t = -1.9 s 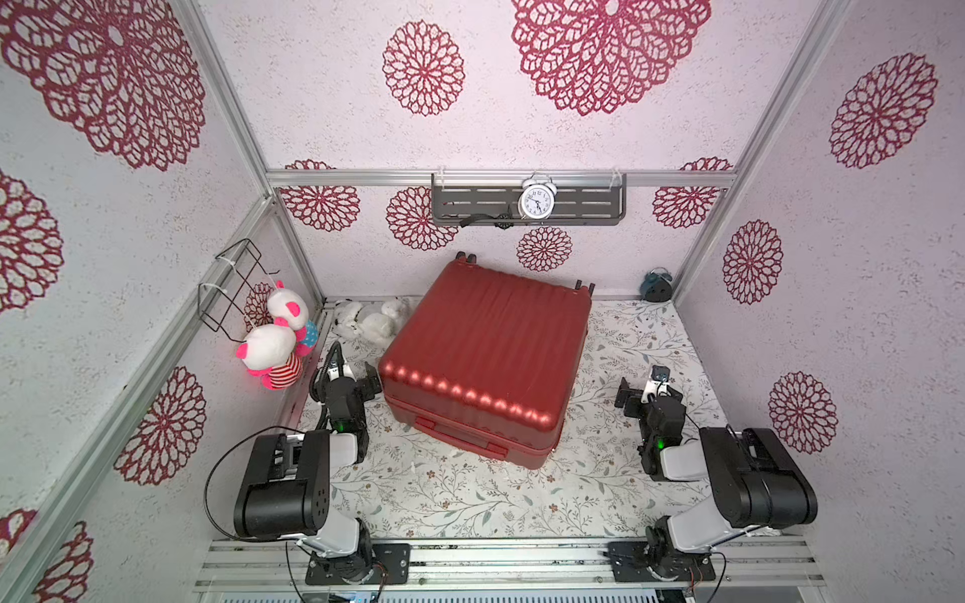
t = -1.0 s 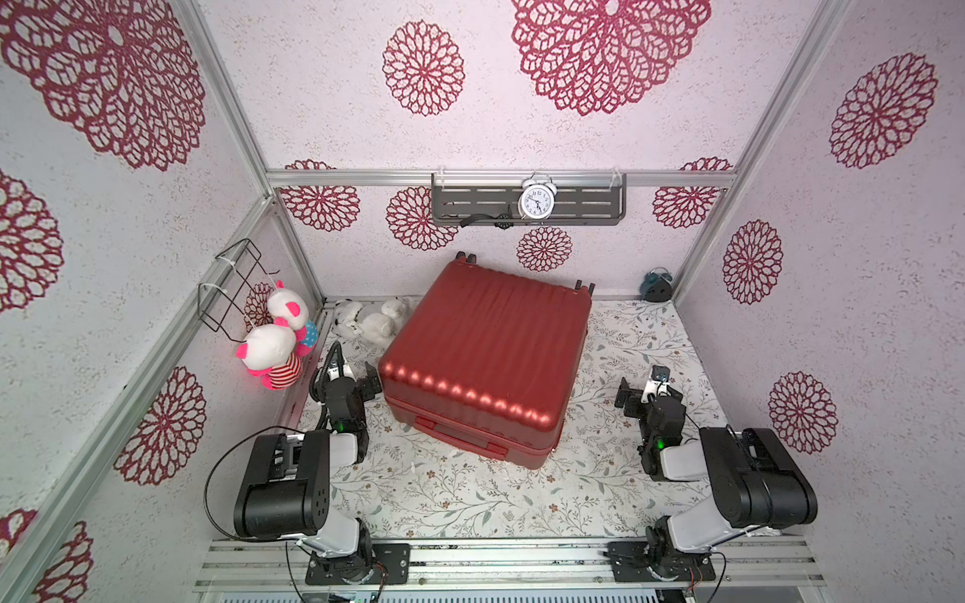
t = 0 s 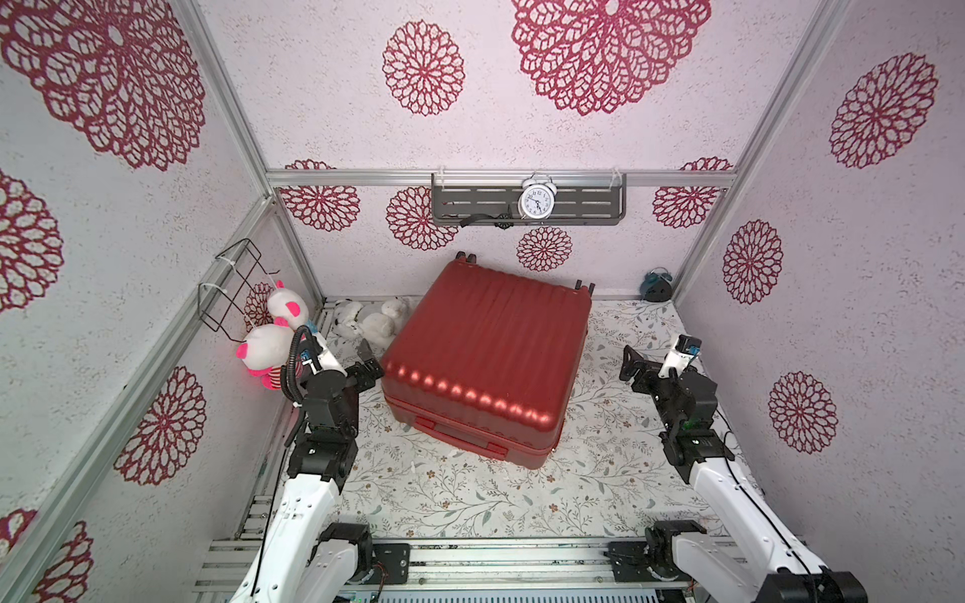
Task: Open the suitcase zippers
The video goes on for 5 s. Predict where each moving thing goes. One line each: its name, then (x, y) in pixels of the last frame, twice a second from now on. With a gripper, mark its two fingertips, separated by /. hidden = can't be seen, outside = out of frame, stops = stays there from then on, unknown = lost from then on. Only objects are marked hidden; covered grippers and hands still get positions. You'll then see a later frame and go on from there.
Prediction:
robot's left gripper: (322, 360)/(363, 341) (345, 392)/(379, 375) (374, 393)/(404, 379) (416, 389)/(452, 385) (423, 377)/(462, 375) stops
robot's right gripper: (629, 348)/(668, 355) (606, 376)/(636, 383) (566, 407)/(589, 403) (555, 433)/(576, 423) (553, 453)/(573, 441) (543, 456)/(566, 442) (536, 450)/(553, 439) (546, 445)/(551, 441) (544, 447)/(553, 440) (548, 444)/(550, 442) (556, 441)/(557, 440)

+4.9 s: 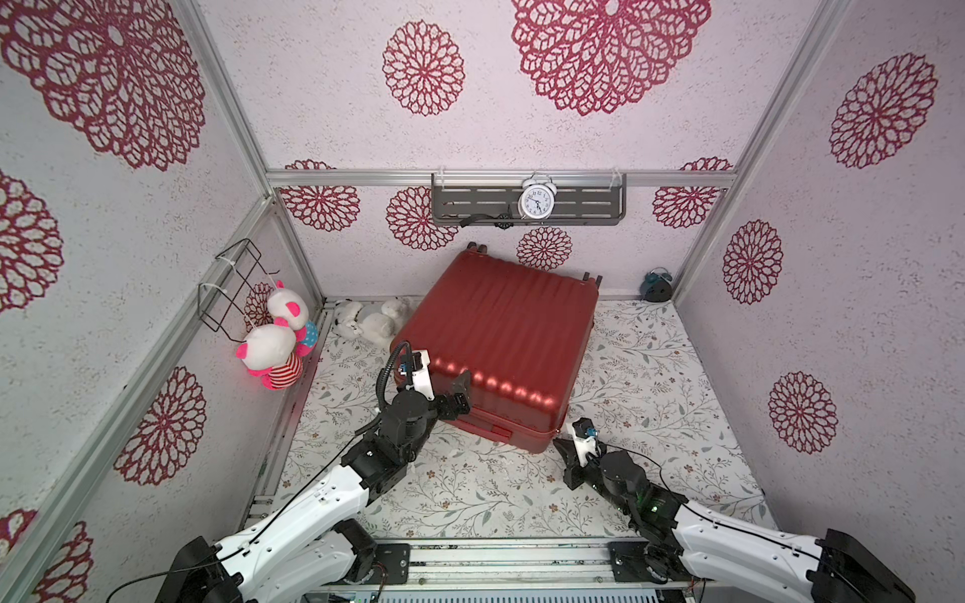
red hard-shell suitcase: (495, 347) (496, 347) (496, 346) (496, 345) (496, 345) (498, 346) (503, 346) (519, 352) (545, 362) (557, 369) (556, 371)
robot's left gripper: (430, 374)/(468, 374) (432, 374)/(470, 373) (432, 372)/(471, 371) (407, 374)/(447, 371) (354, 336)/(389, 316) (391, 334)/(414, 315) (399, 342)/(426, 329) (429, 361)/(461, 351) (452, 376)/(486, 367) (458, 395)/(493, 390) (448, 392)/(482, 387)
robot's right gripper: (556, 440)/(557, 440) (549, 451)/(550, 450) (535, 451)/(536, 450) (527, 454)/(528, 454) (527, 456)/(528, 455) (527, 457)/(528, 456) (531, 457)/(532, 456) (537, 457)/(538, 456) (528, 460)/(529, 459) (499, 459)/(499, 459) (483, 492)/(484, 492)

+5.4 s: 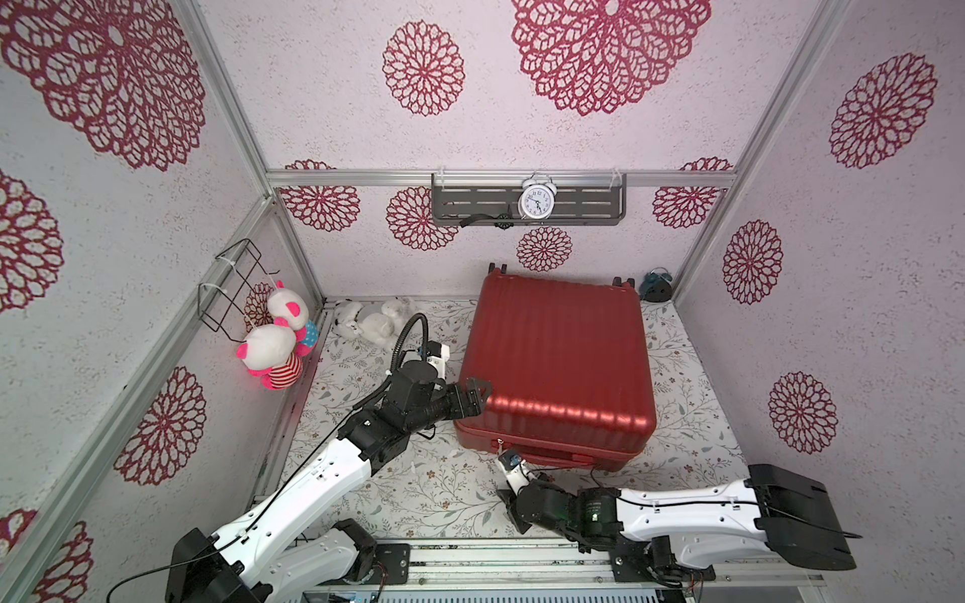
red hard-shell suitcase: (555, 371) (570, 362) (584, 353) stops
robot's left gripper: (457, 392)/(491, 387) (480, 390)/(513, 387) (500, 414)/(535, 416) (494, 395)/(529, 396) (489, 387)/(523, 386) (491, 387)/(524, 387) (494, 387)/(526, 387) (495, 388)/(527, 387) (497, 389)/(529, 388) (504, 389)/(535, 388) (513, 390)/(544, 387)
robot's right gripper: (499, 491)/(508, 482) (557, 459)/(575, 454) (571, 440)/(597, 438) (561, 457)/(589, 448) (547, 458)/(577, 444) (552, 449)/(568, 442) (556, 438)/(566, 434) (552, 435)/(560, 432) (555, 433)/(557, 432) (553, 437)/(554, 436) (539, 441)/(540, 441)

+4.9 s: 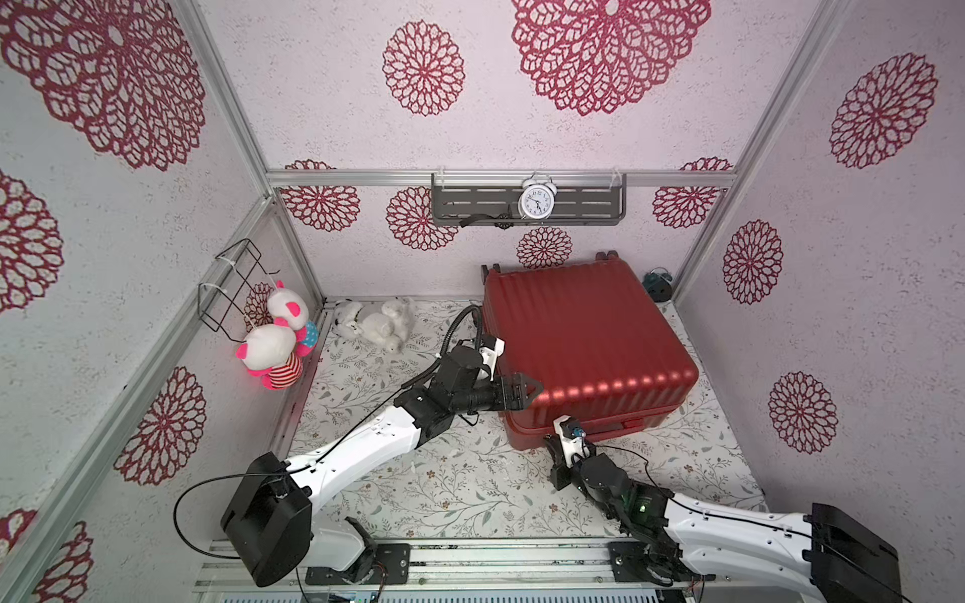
red hard-shell suitcase: (585, 353) (587, 353) (586, 357) (585, 363) (587, 365) (587, 366) (574, 365) (543, 361) (518, 357) stops
robot's left gripper: (510, 389)/(541, 387) (514, 390)/(546, 388) (468, 372)/(499, 367) (432, 328)/(451, 307) (460, 300)/(469, 276) (487, 299)/(493, 278) (479, 299)/(482, 283) (427, 324)/(431, 307) (405, 348)/(408, 330) stops
robot's right gripper: (545, 440)/(546, 439) (530, 442)/(531, 442) (531, 448)/(532, 447) (538, 466)/(539, 466) (544, 469)/(545, 469) (547, 471)/(548, 470) (549, 473)/(550, 472) (559, 467)/(560, 466) (573, 456)/(574, 455) (560, 467)/(561, 466) (551, 470)/(552, 469)

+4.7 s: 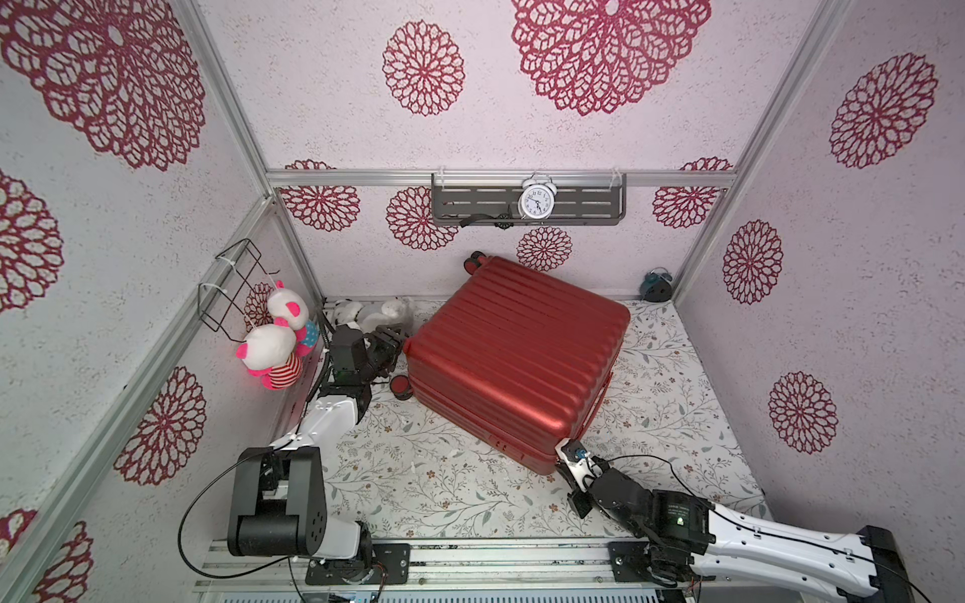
red hard-shell suitcase: (516, 360) (516, 362) (517, 356) (564, 356) (593, 358) (600, 358) (600, 357) (598, 361) stops
robot's left gripper: (399, 344)/(404, 326) (398, 345)/(404, 327) (398, 366)/(407, 347) (455, 379)/(468, 360) (486, 387)/(502, 370) (487, 393)/(508, 382) (487, 394)/(507, 384) (476, 413)/(509, 404) (452, 334)/(474, 314) (475, 302)/(485, 278) (489, 293)/(495, 270)
robot's right gripper: (557, 468)/(557, 467) (550, 470)/(551, 469) (577, 457)/(578, 456) (574, 440)/(575, 440) (554, 440)/(555, 440) (534, 441)/(534, 440) (525, 439)/(526, 438) (520, 441)/(521, 441) (518, 446)/(519, 446) stops

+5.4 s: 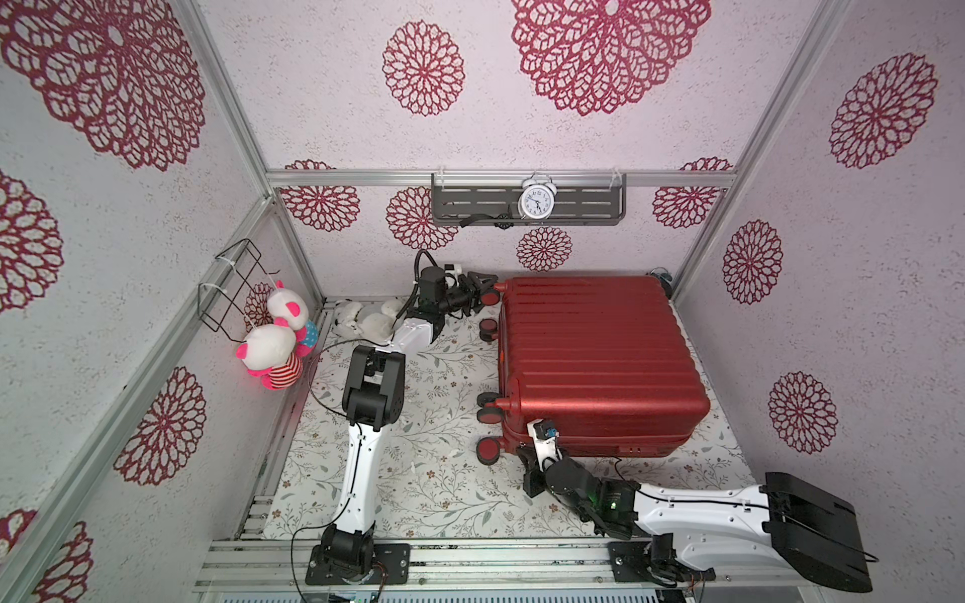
red hard-shell suitcase: (597, 366) (576, 363) (531, 350) (510, 343) (503, 343) (507, 347) (500, 339) (493, 329) (496, 331) (503, 335) (507, 336)
robot's left gripper: (492, 290)/(495, 276) (459, 304)/(461, 289) (408, 327)/(413, 313) (386, 351)/(393, 336) (385, 352)/(392, 336) (383, 350)/(391, 335) (381, 350)/(390, 334) (391, 364)/(401, 349) (393, 365)/(403, 349) (392, 361)/(402, 344) (392, 352)/(405, 336)
robot's right gripper: (518, 450)/(519, 450) (522, 461)/(522, 461) (539, 447)/(540, 446) (551, 425)/(552, 425) (548, 436)/(548, 436) (544, 447)/(545, 446) (544, 441)/(545, 440) (566, 398)/(567, 398) (567, 412)/(568, 411) (563, 422)/(564, 421) (555, 432)/(556, 431)

